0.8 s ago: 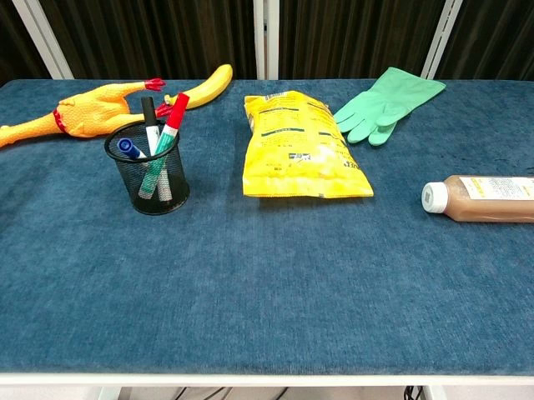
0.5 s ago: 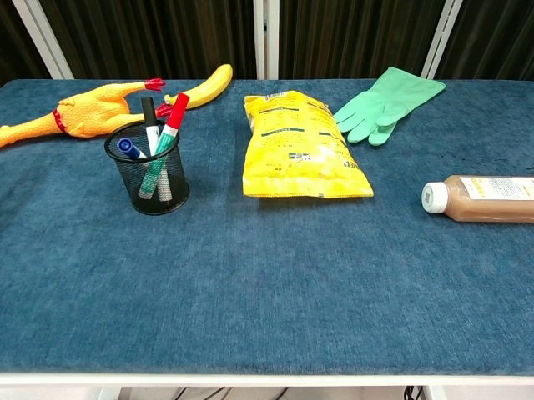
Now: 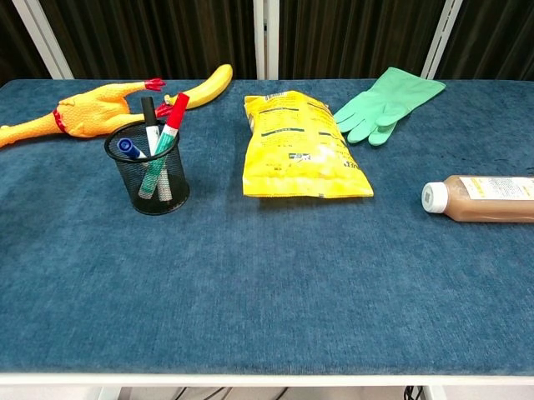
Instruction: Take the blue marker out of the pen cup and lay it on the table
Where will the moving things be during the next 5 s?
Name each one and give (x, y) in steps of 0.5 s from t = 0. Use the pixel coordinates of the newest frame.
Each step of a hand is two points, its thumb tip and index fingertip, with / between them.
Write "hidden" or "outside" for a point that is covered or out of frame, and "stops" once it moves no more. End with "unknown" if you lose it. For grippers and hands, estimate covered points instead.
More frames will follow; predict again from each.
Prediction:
blue-capped white marker: (143, 164) (143, 164) (143, 164) (143, 164) (145, 161) (144, 152) (115, 105) (45, 45) (46, 126) (101, 198) (100, 200)
five-fingered robot hand: outside (38, 132)/(71, 61) (104, 154)/(130, 114) (122, 157)/(147, 125) (129, 156)/(144, 132) (131, 147)/(138, 131) (119, 121)/(127, 103) outside (34, 118)/(36, 104) (8, 107)/(27, 3) outside

